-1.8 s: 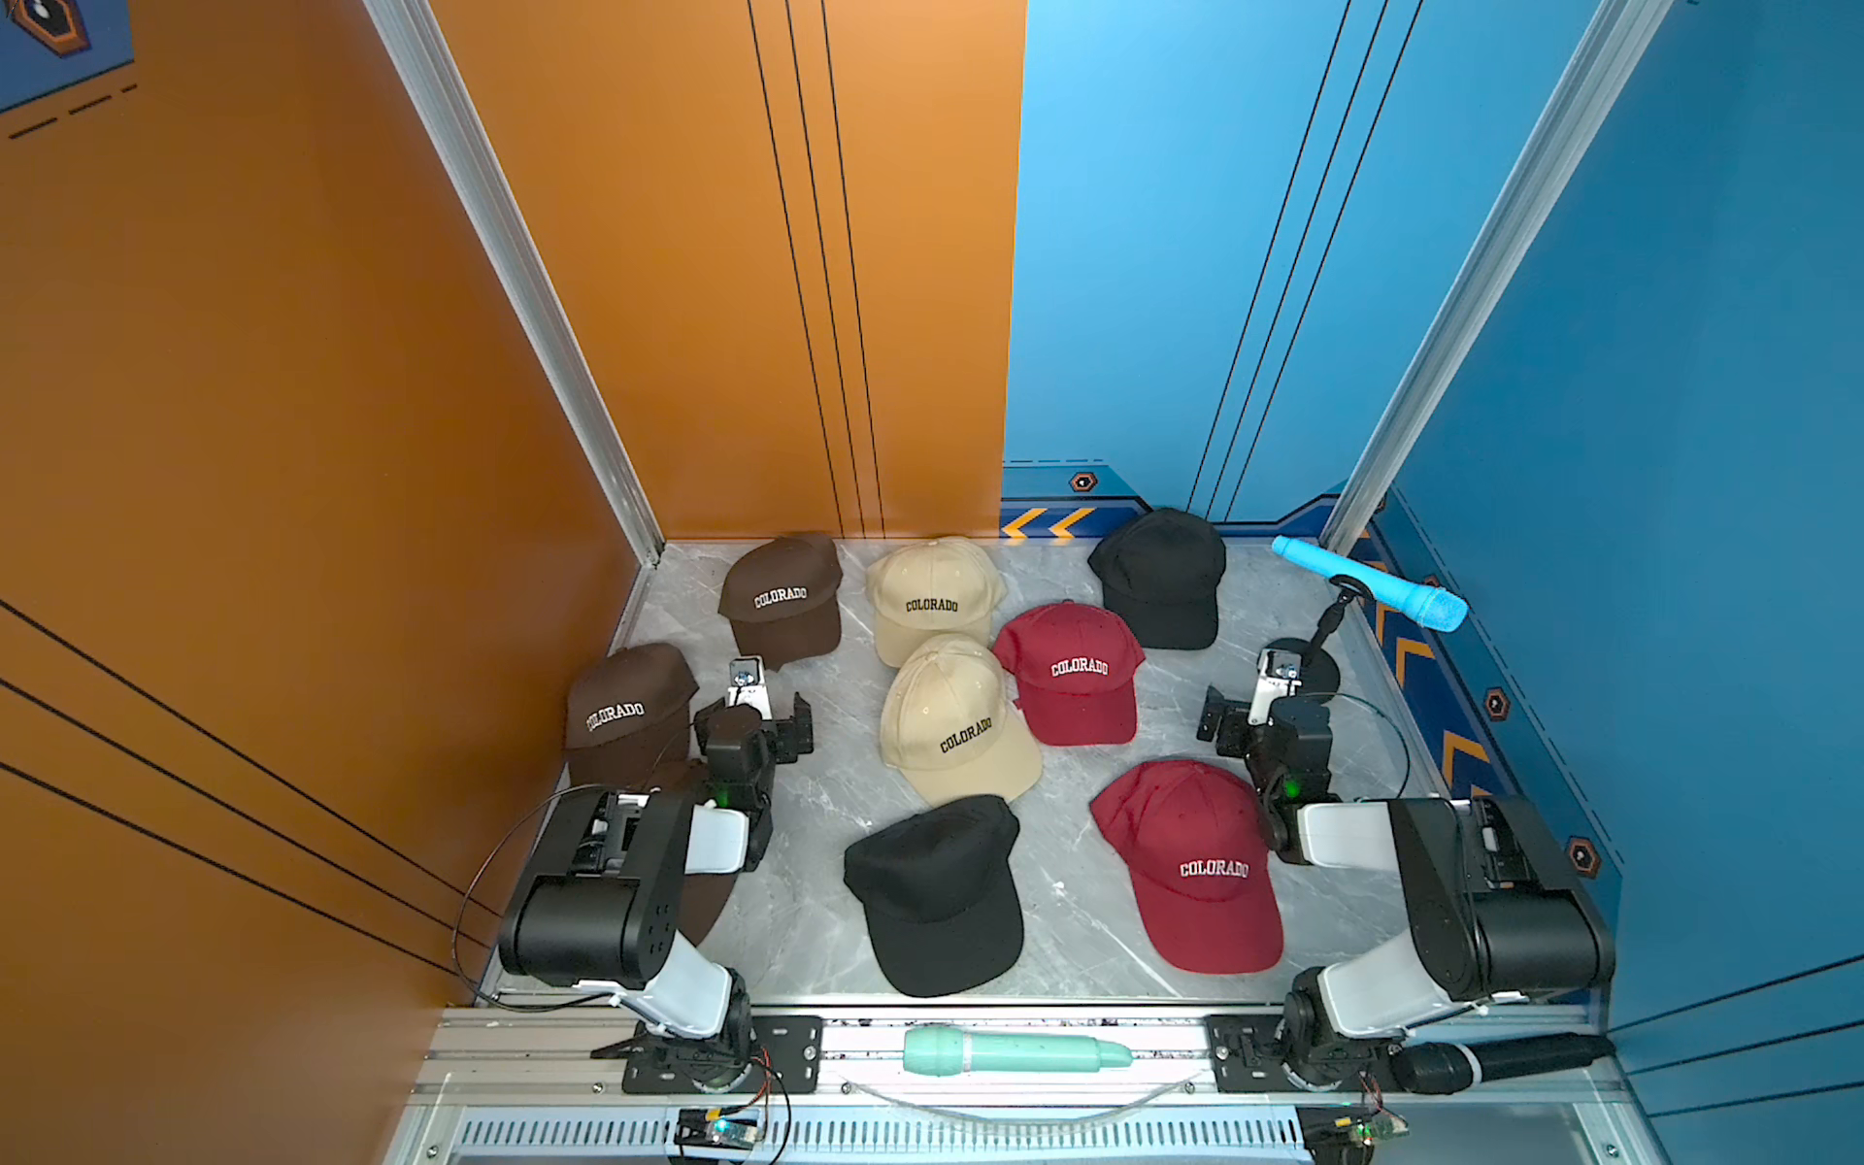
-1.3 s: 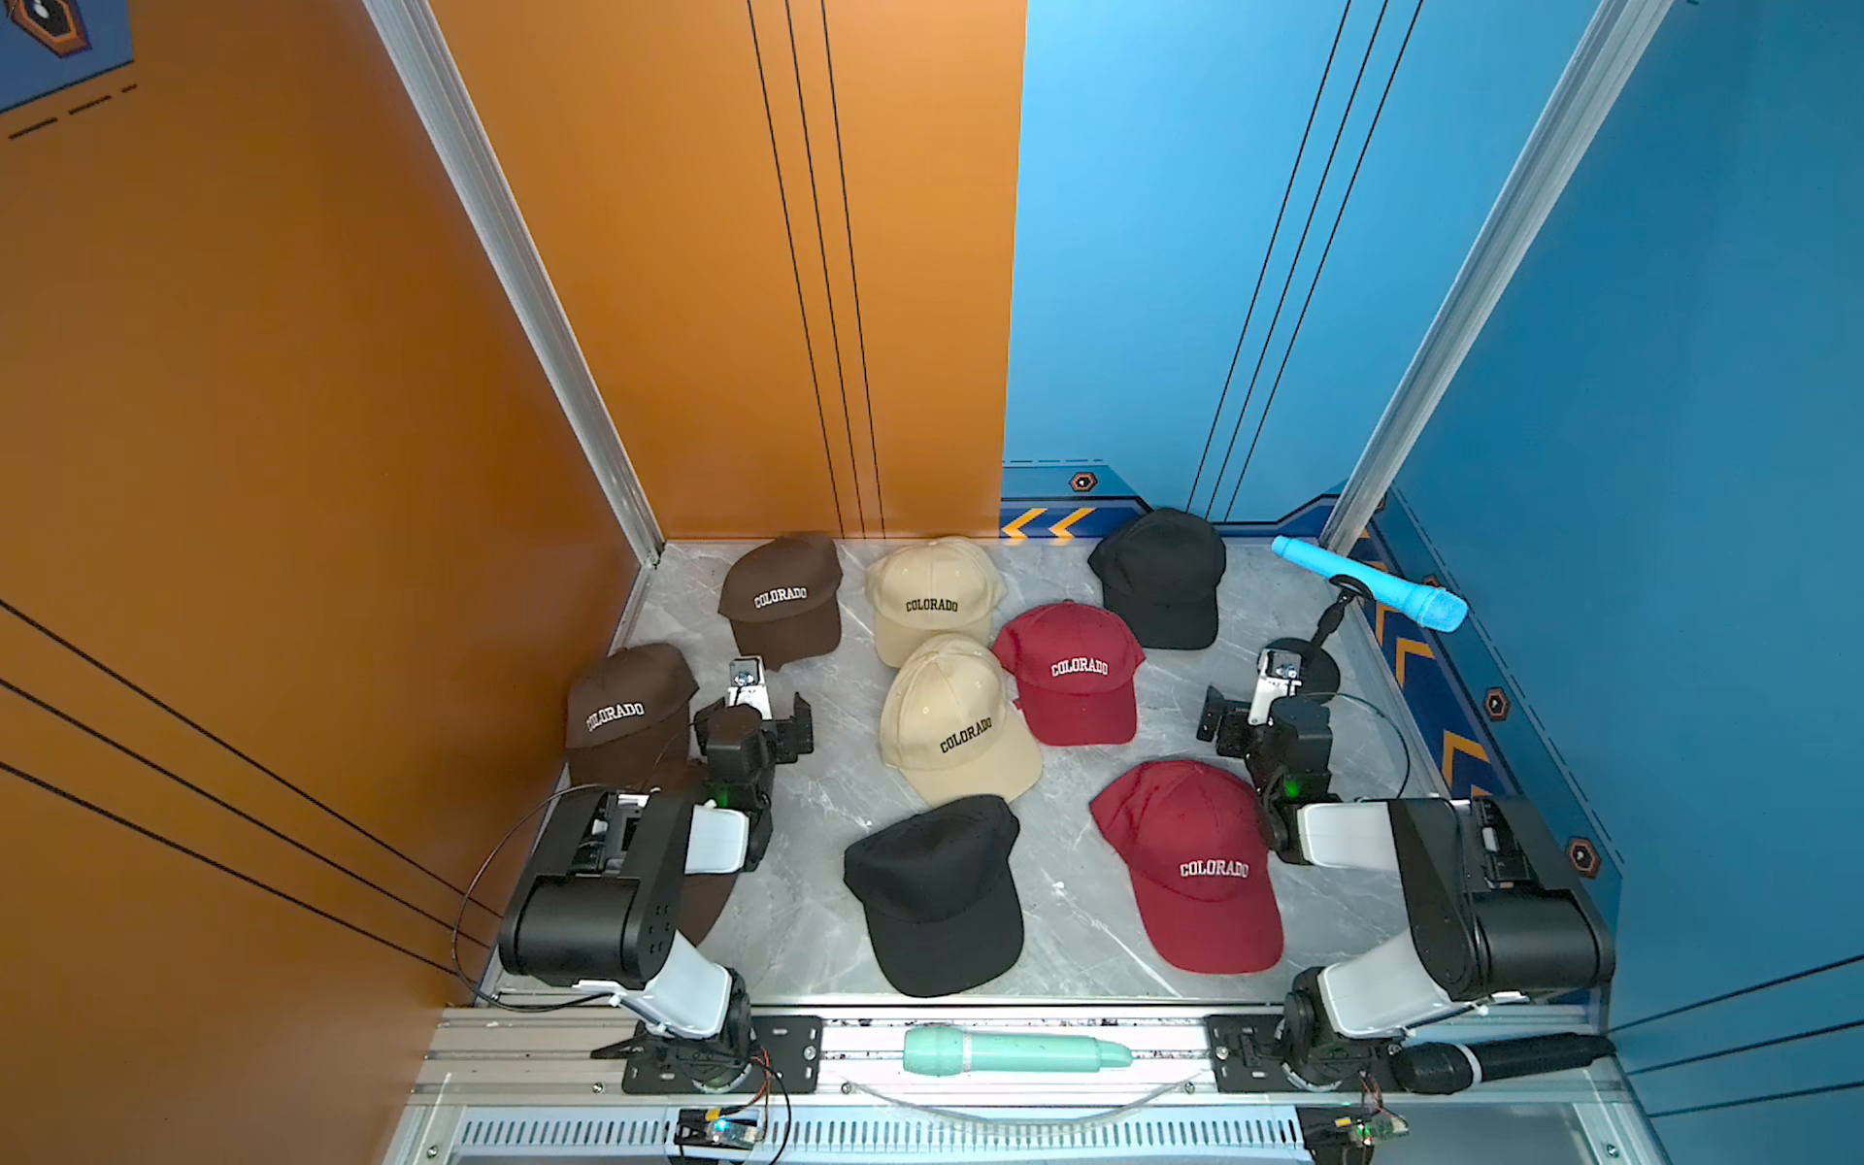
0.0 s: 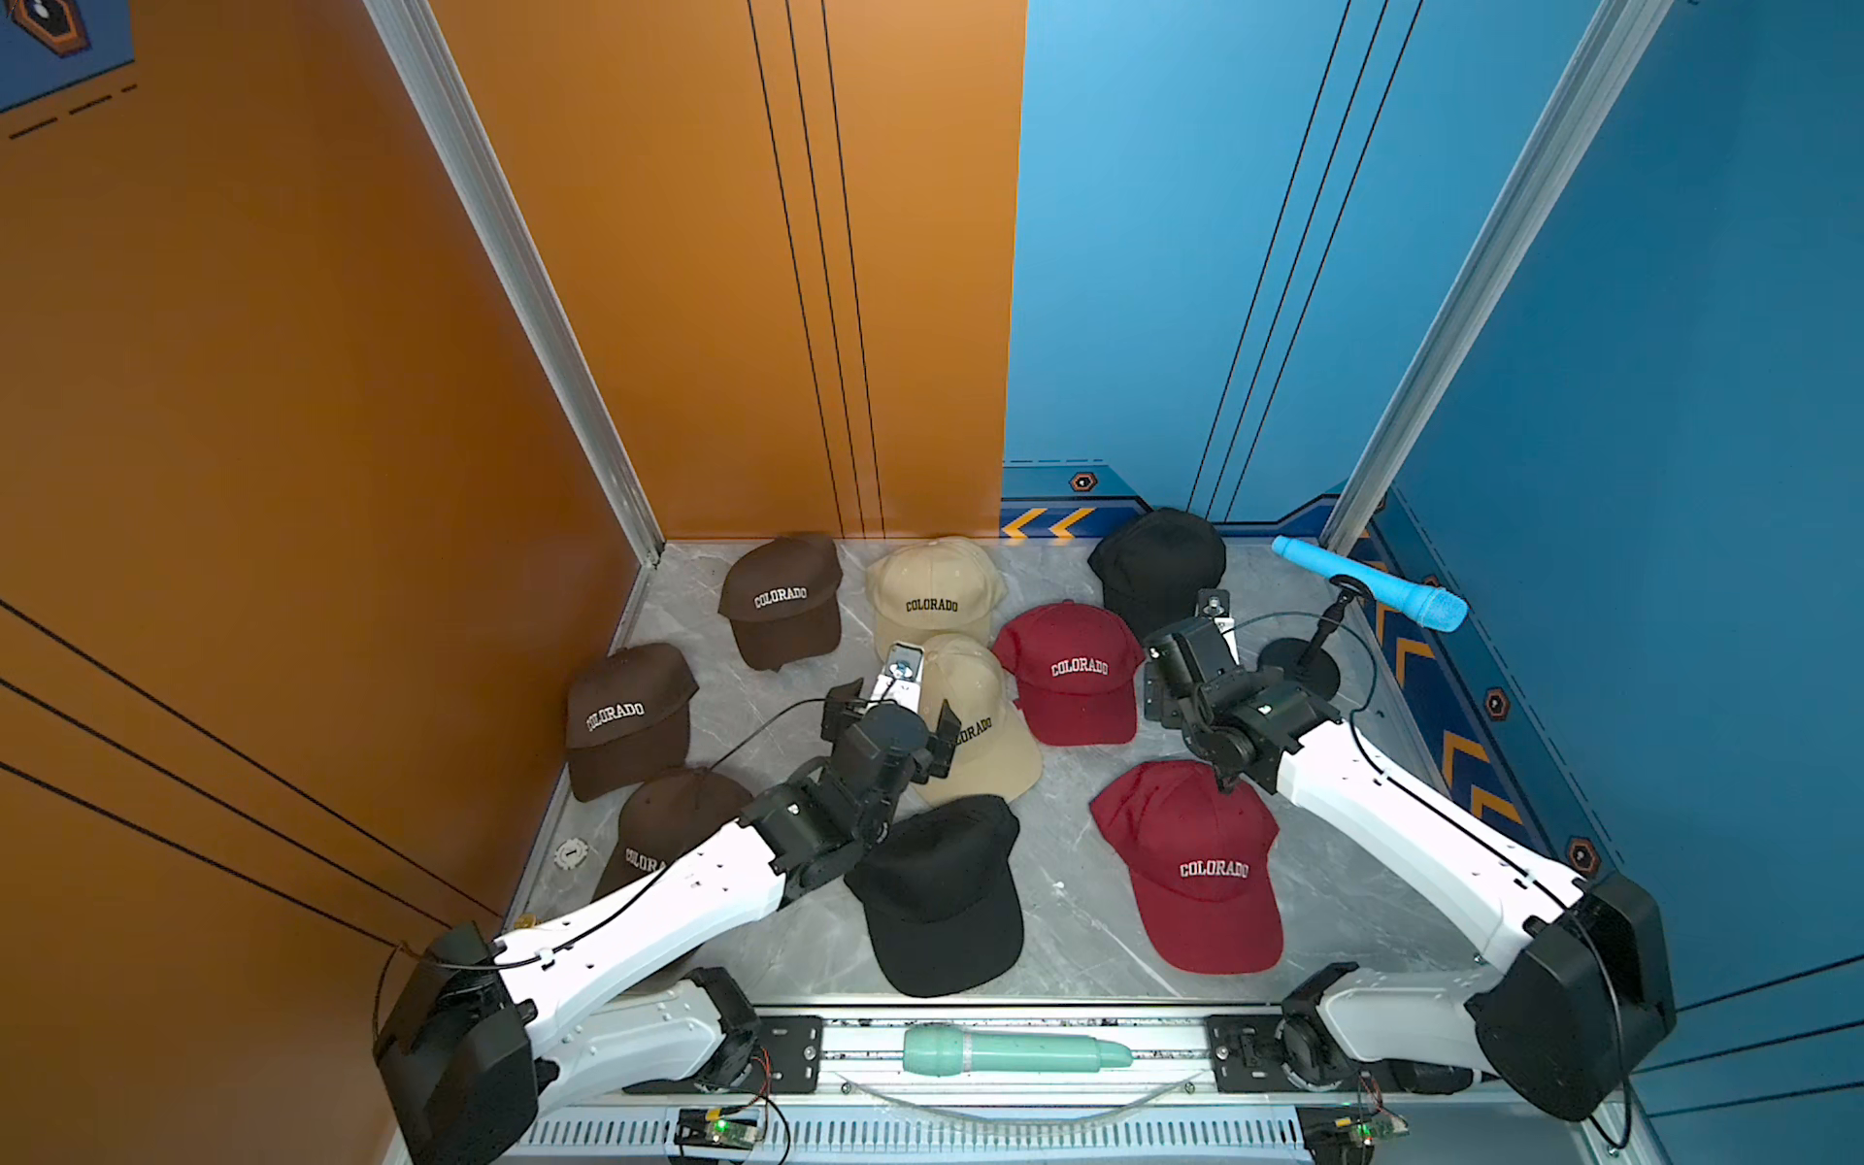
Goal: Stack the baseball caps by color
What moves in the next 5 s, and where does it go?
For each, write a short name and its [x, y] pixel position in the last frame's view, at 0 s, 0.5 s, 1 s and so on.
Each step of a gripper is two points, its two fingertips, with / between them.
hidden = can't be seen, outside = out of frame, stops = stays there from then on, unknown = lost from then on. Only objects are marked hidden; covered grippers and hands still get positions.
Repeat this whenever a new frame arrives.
robot's left gripper: [866, 685]/[944, 706] [903, 742]/[984, 777] [898, 744]/[982, 779] [877, 747]/[963, 777] [868, 748]/[953, 777] [865, 737]/[952, 764] [862, 739]/[950, 764] [834, 741]/[921, 756] [861, 753]/[944, 772] [882, 753]/[964, 773] [886, 753]/[967, 773]
robot's right gripper: [1169, 678]/[1252, 682] [1166, 717]/[1246, 719] [1173, 740]/[1244, 745] [1169, 759]/[1244, 765] [1169, 763]/[1244, 771] [1171, 763]/[1244, 774] [1172, 761]/[1245, 772] [1174, 768]/[1242, 779] [1174, 772]/[1237, 781] [1184, 766]/[1237, 776] [1163, 763]/[1230, 775]

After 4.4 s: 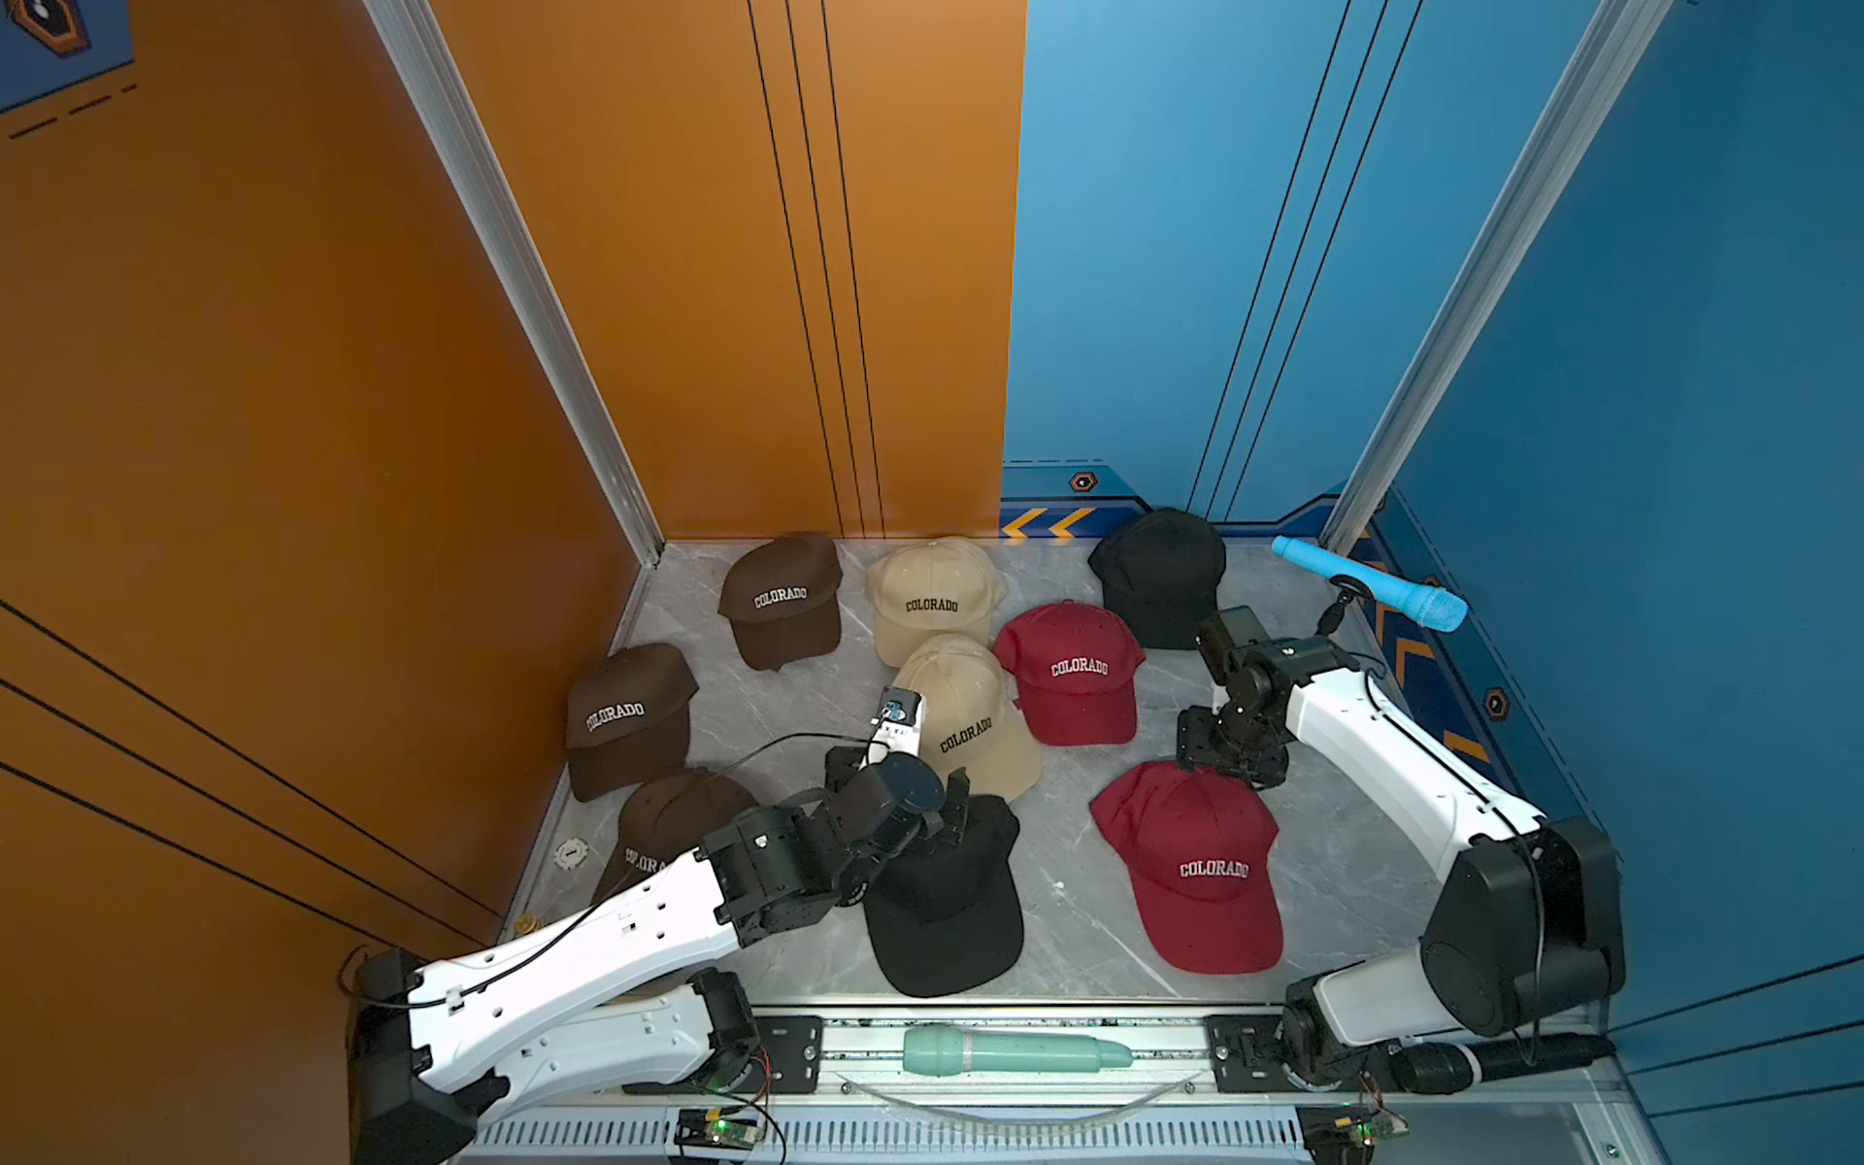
red Colorado cap: [1188, 862] [1188, 862] [1188, 862] [1195, 873] [1199, 877] [1183, 860] [1156, 769] [1109, 681] [1077, 655] stops
robot's right gripper: [1183, 765]/[1239, 775] [1164, 764]/[1228, 776] [1169, 780]/[1237, 790] [1172, 796]/[1228, 802] [1181, 800]/[1206, 803] [1181, 795]/[1198, 797] [1170, 712]/[1186, 714] [1129, 624]/[1144, 626] [1082, 581]/[1095, 582] [1075, 591]/[1091, 593] [1056, 599]/[1093, 601]

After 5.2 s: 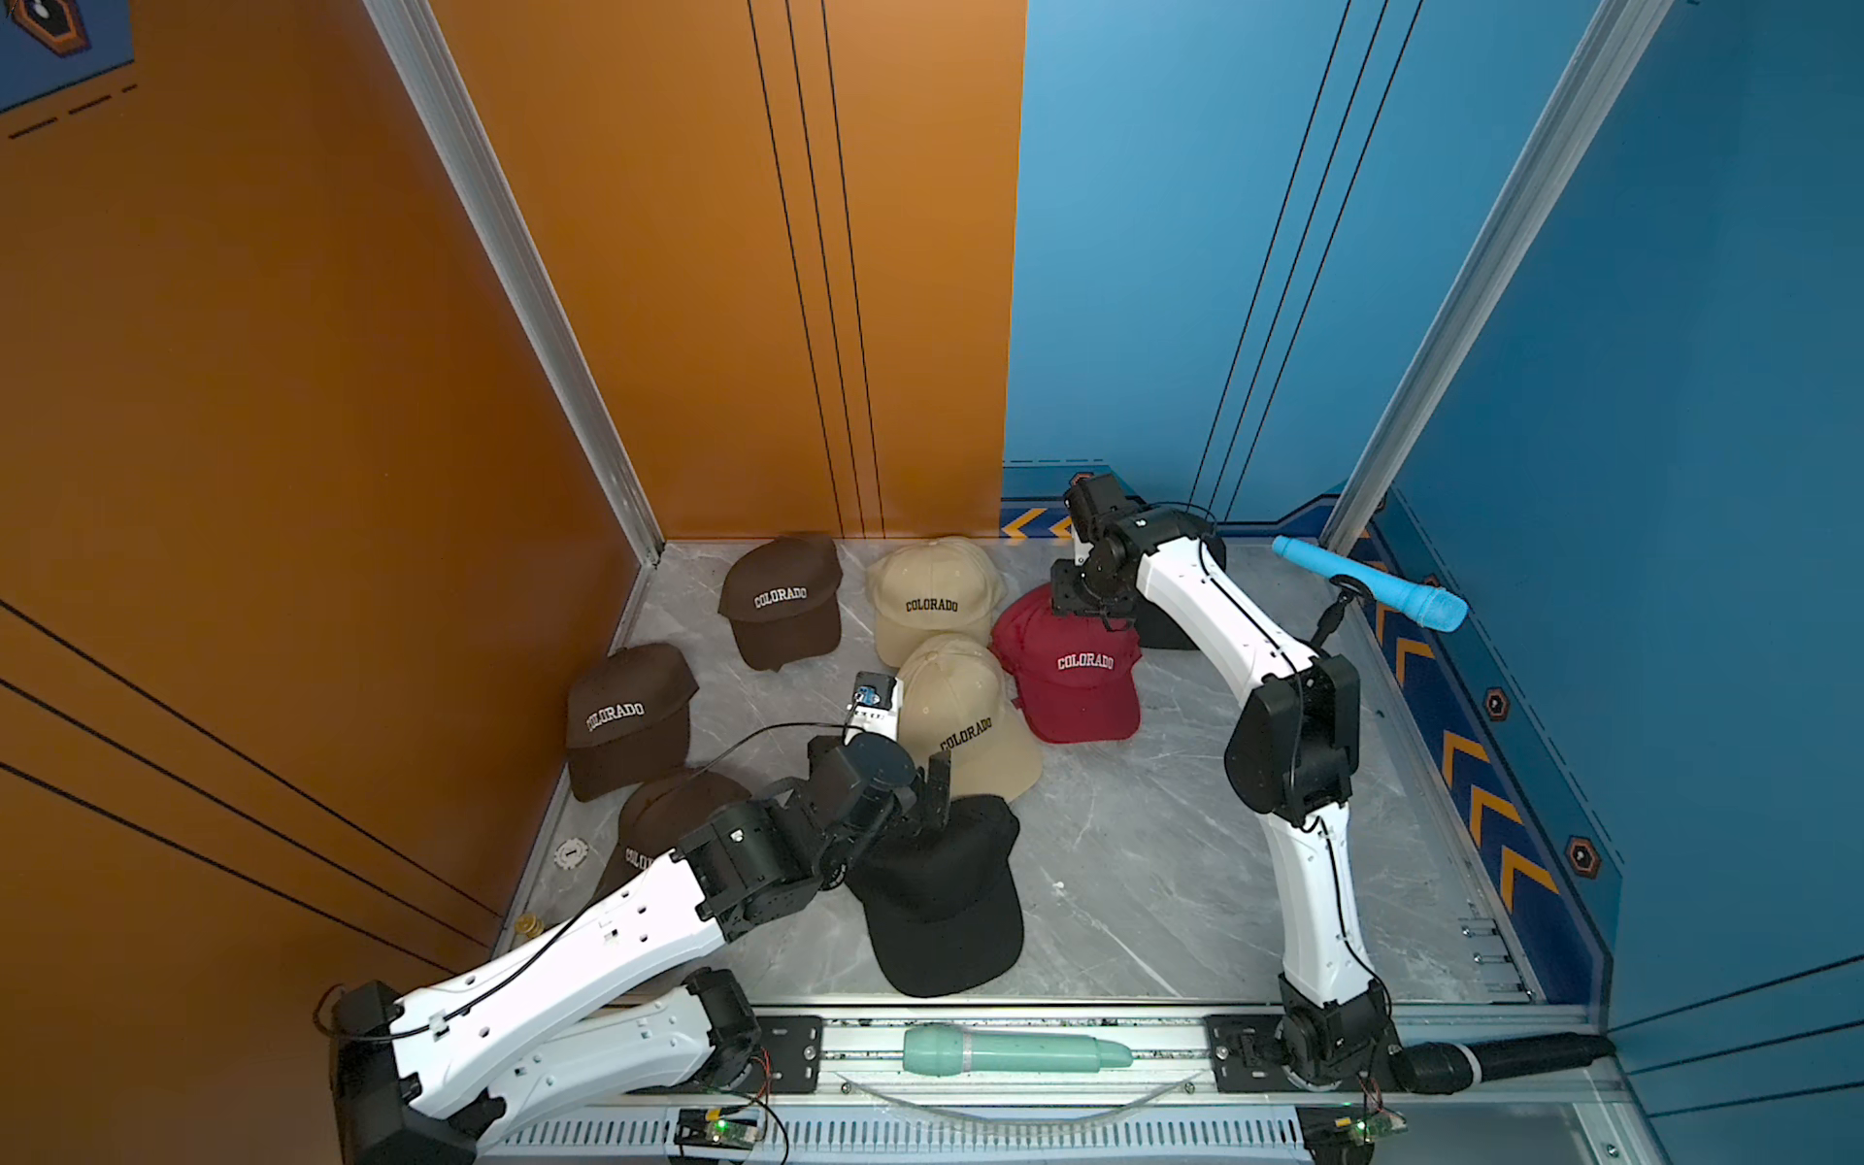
robot's left gripper: [866, 742]/[946, 757] [863, 741]/[944, 755] [861, 746]/[941, 761] [882, 767]/[963, 783] [907, 738]/[992, 739] [892, 721]/[970, 709] [914, 674]/[987, 661] [886, 676]/[963, 663] [874, 619]/[949, 604] [885, 585]/[947, 566] [901, 556]/[964, 542]
robot's right gripper: [1055, 604]/[1092, 606] [1043, 611]/[1089, 611] [1043, 605]/[1095, 604] [1074, 633]/[1133, 633] [1122, 715]/[1202, 718] [1116, 717]/[1196, 721] [1113, 712]/[1191, 717] [1120, 708]/[1199, 714] [1122, 678]/[1201, 686] [1123, 615]/[1198, 632] [1116, 630]/[1189, 647]

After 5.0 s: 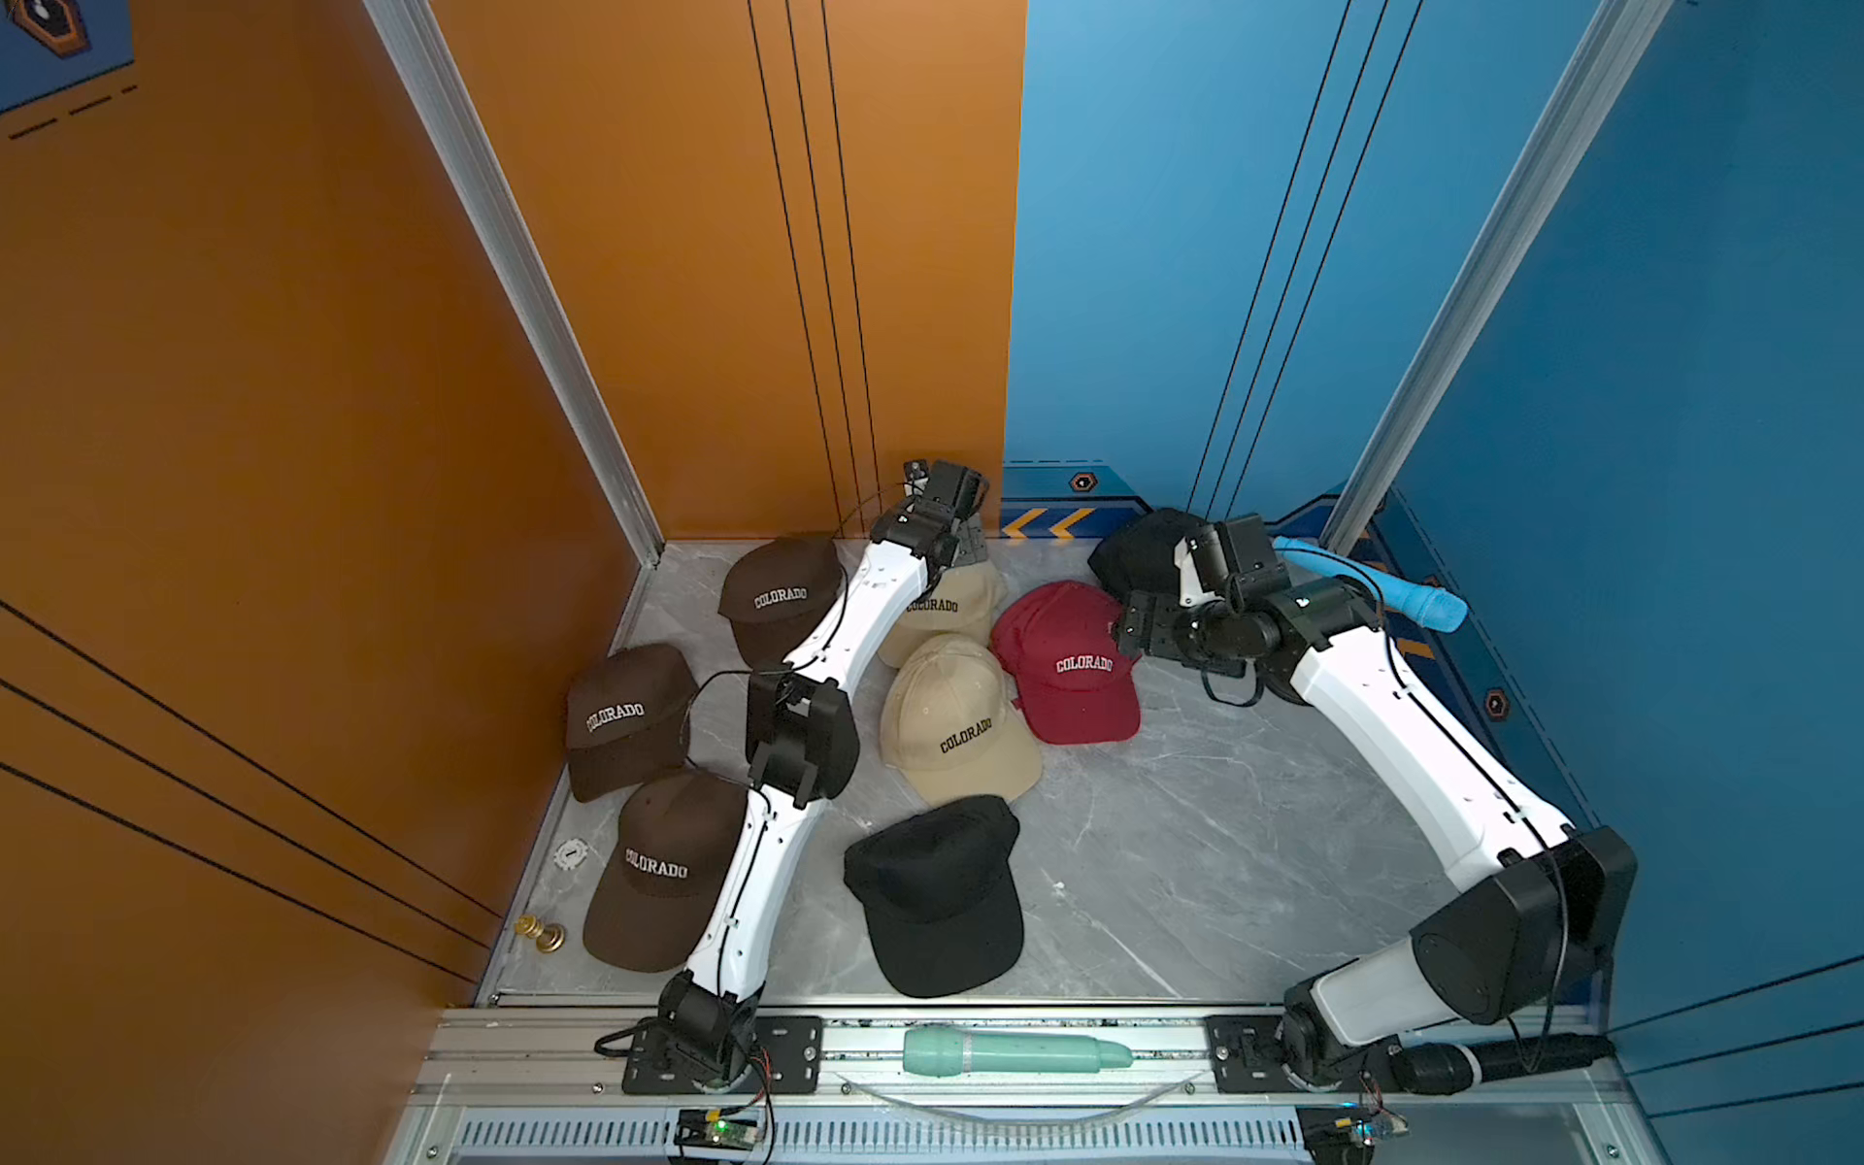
beige Colorado cap: [935, 600] [935, 600] [935, 600] [935, 600] [935, 600] [934, 599] [934, 593] [940, 579] [964, 662] [959, 701] [967, 720]
robot's left gripper: [901, 552]/[963, 539] [896, 564]/[956, 550] [896, 572]/[953, 559] [898, 587]/[951, 577] [909, 590]/[937, 586] [922, 592]/[924, 592] [916, 560]/[918, 559] [919, 543]/[921, 543] [946, 630]/[948, 629] [938, 673]/[940, 671] [950, 689]/[951, 687]

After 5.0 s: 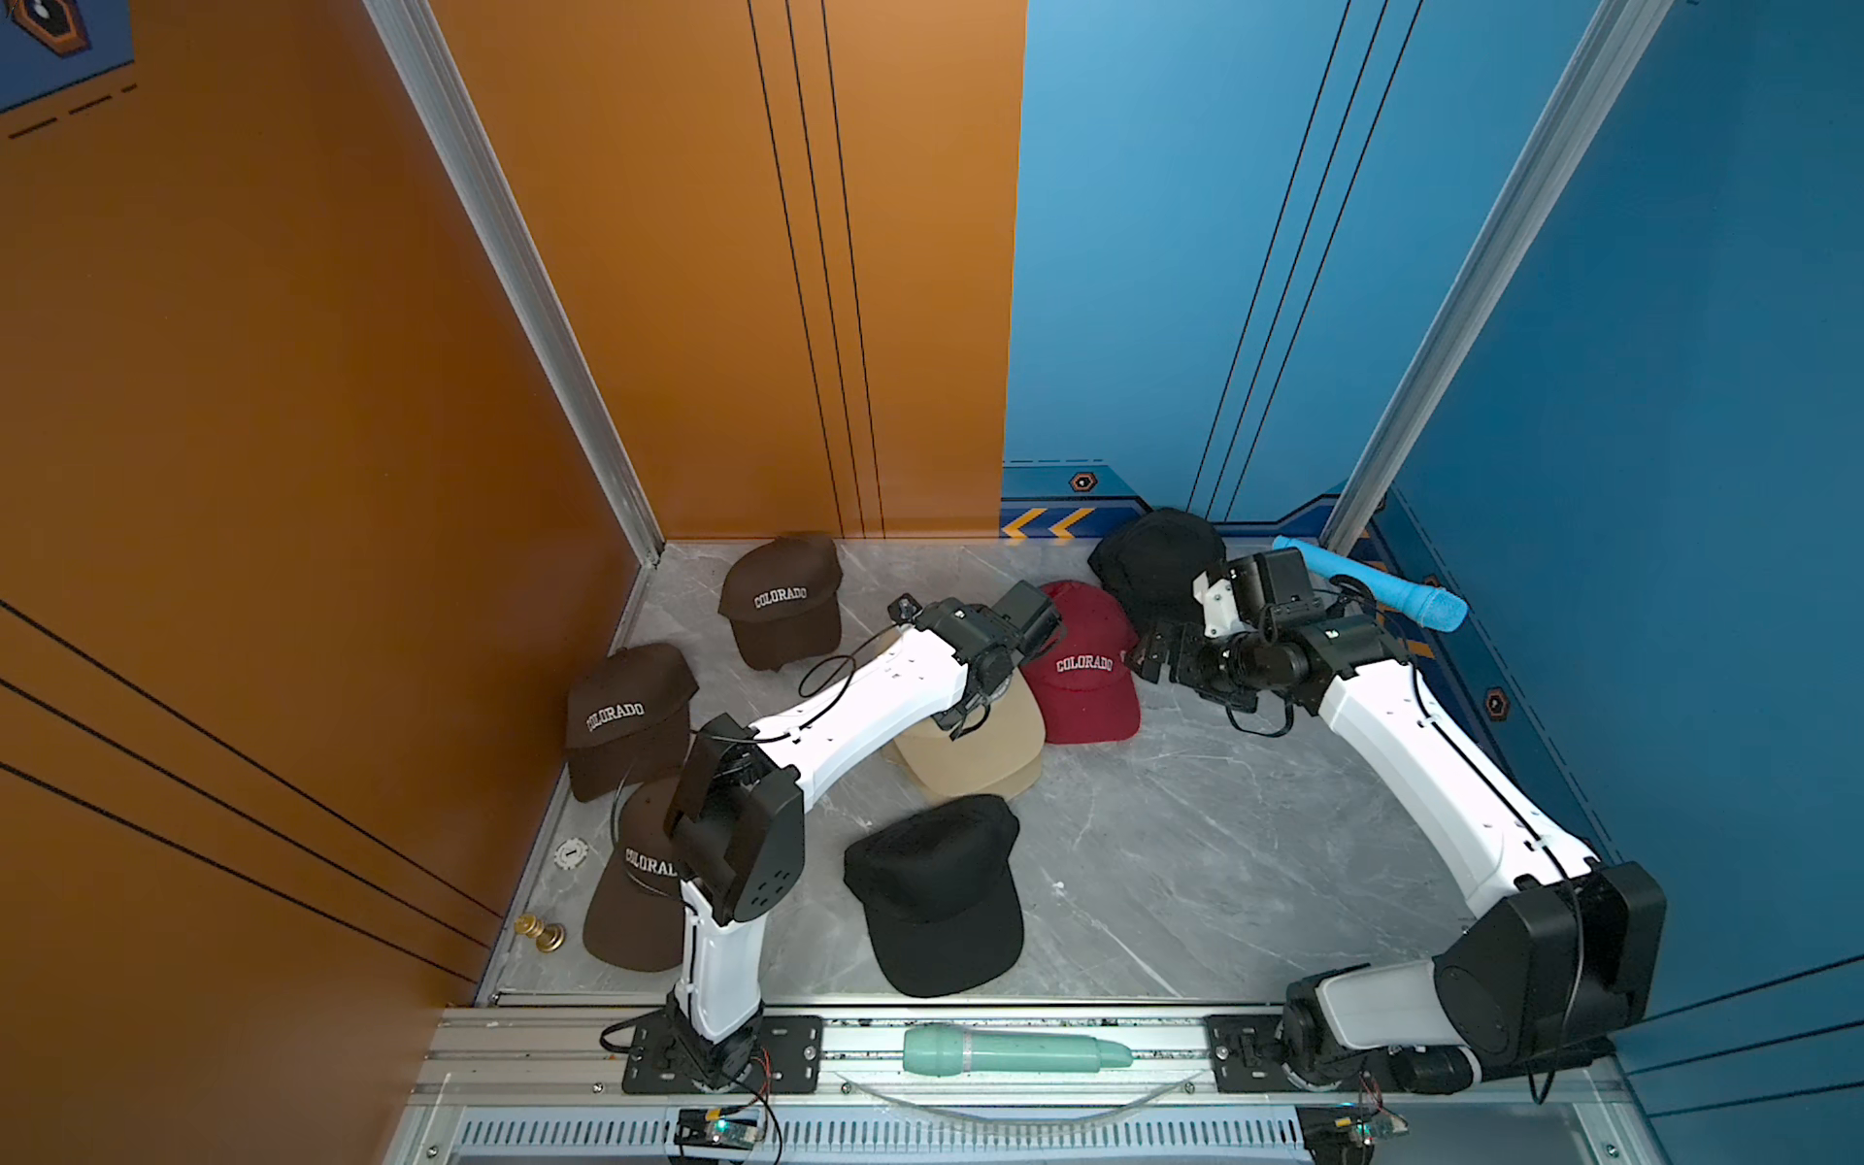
beige Colorado cap: [967, 719] [970, 725] [964, 728] [961, 728] [946, 721] [942, 689] stops
robot's left gripper: [948, 687]/[950, 686] [953, 701]/[954, 700] [944, 732]/[969, 711] [950, 738]/[970, 723] [927, 714]/[946, 701] [936, 671]/[956, 661] [917, 675]/[942, 665] [880, 715]/[903, 705] [879, 712]/[899, 704] [858, 693]/[897, 676] [869, 724]/[905, 708]
robot's right gripper: [1127, 660]/[1192, 683] [1127, 663]/[1192, 687] [1137, 668]/[1202, 692] [1134, 672]/[1199, 697] [1130, 666]/[1195, 692] [1125, 648]/[1191, 674] [1117, 632]/[1182, 657] [1099, 634]/[1165, 657] [1095, 619]/[1166, 639] [1113, 630]/[1186, 651] [1087, 627]/[1159, 645]

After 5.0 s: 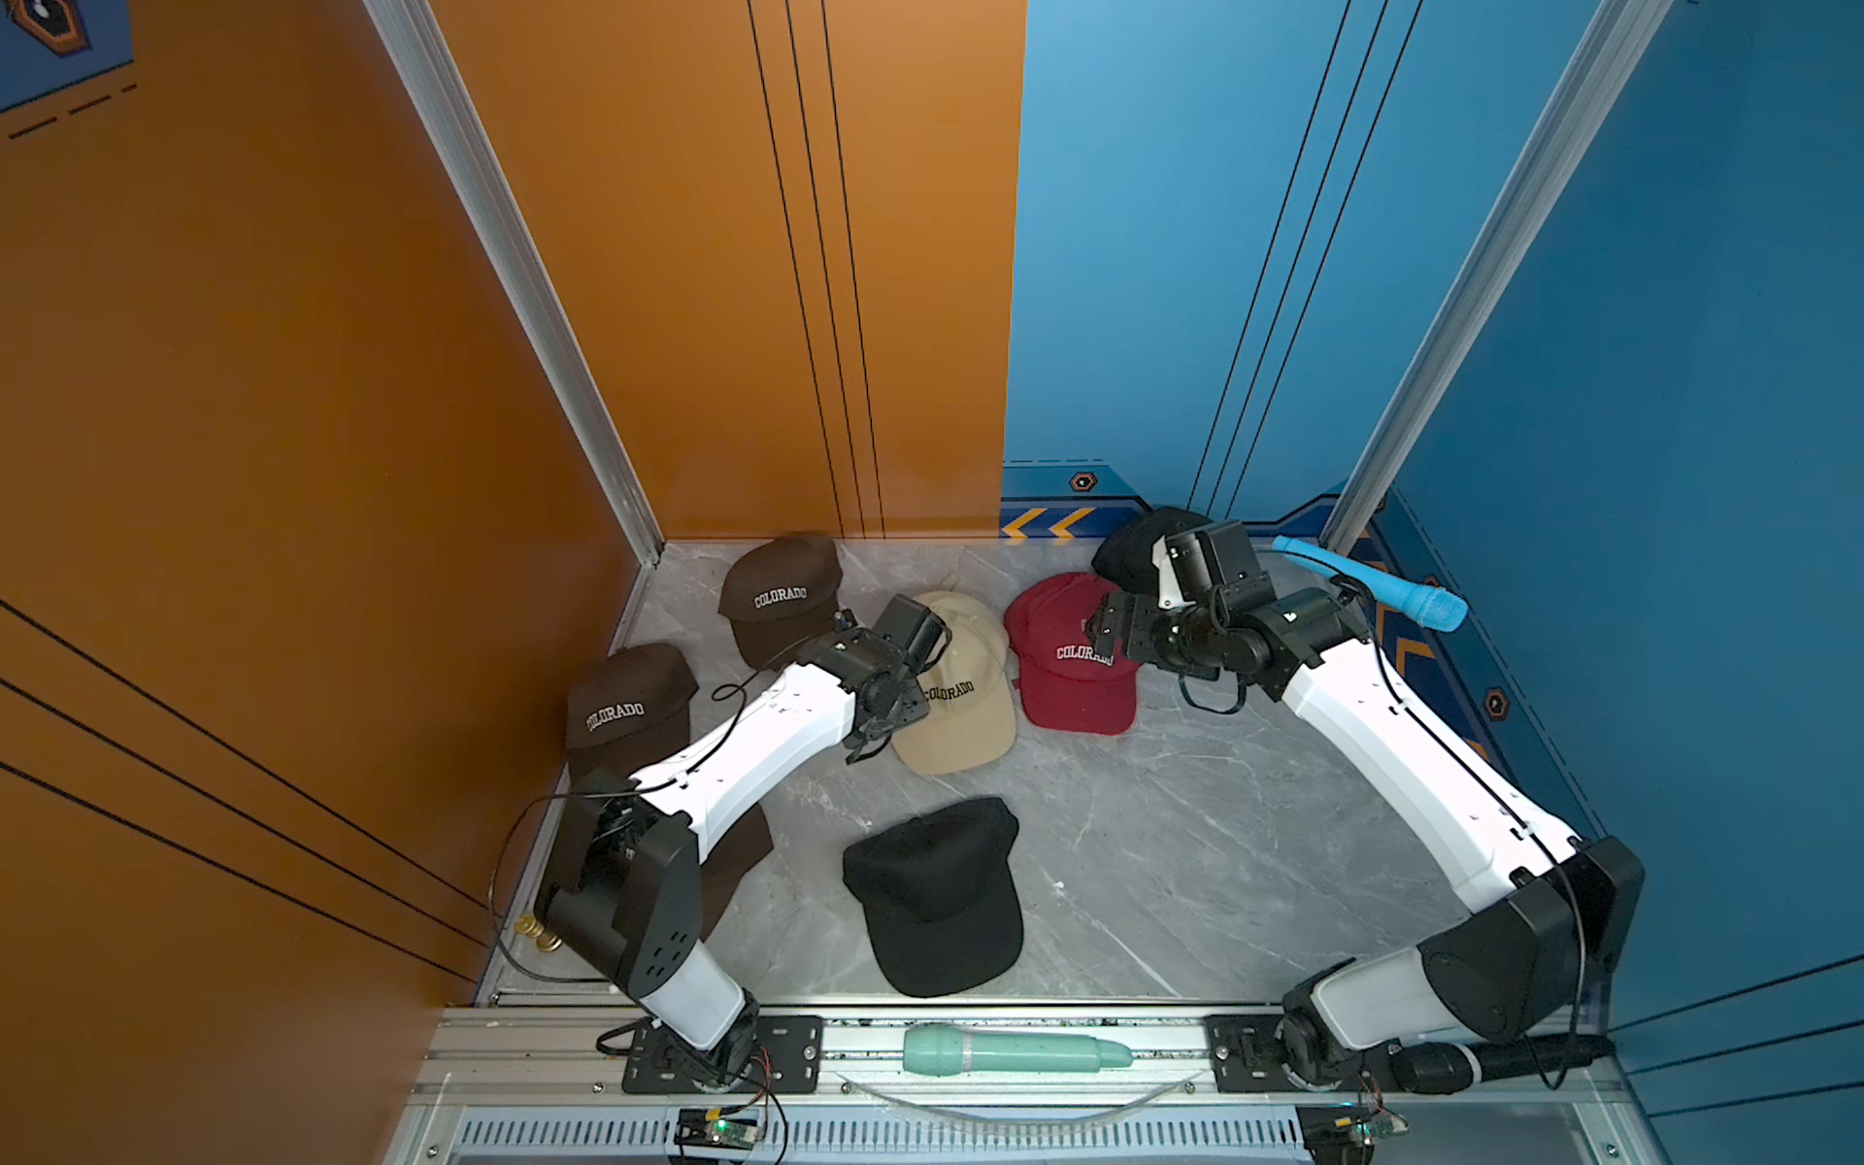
robot's left gripper: [866, 721]/[901, 705] [897, 730]/[929, 717] [905, 701]/[933, 690] [861, 671]/[932, 643] [794, 696]/[872, 662] [770, 716]/[852, 683] [763, 730]/[846, 697] [758, 735]/[842, 705] [768, 720]/[850, 694] [672, 733]/[747, 685] [634, 710]/[701, 663]
robot's right gripper: [1088, 628]/[1160, 646] [1094, 613]/[1162, 632] [1107, 607]/[1173, 629] [1101, 590]/[1164, 612] [1078, 582]/[1141, 600] [1052, 587]/[1117, 599] [1048, 573]/[1115, 585] [1054, 574]/[1122, 587] [1093, 583]/[1166, 599] [1088, 596]/[1159, 611] [1076, 602]/[1145, 617]

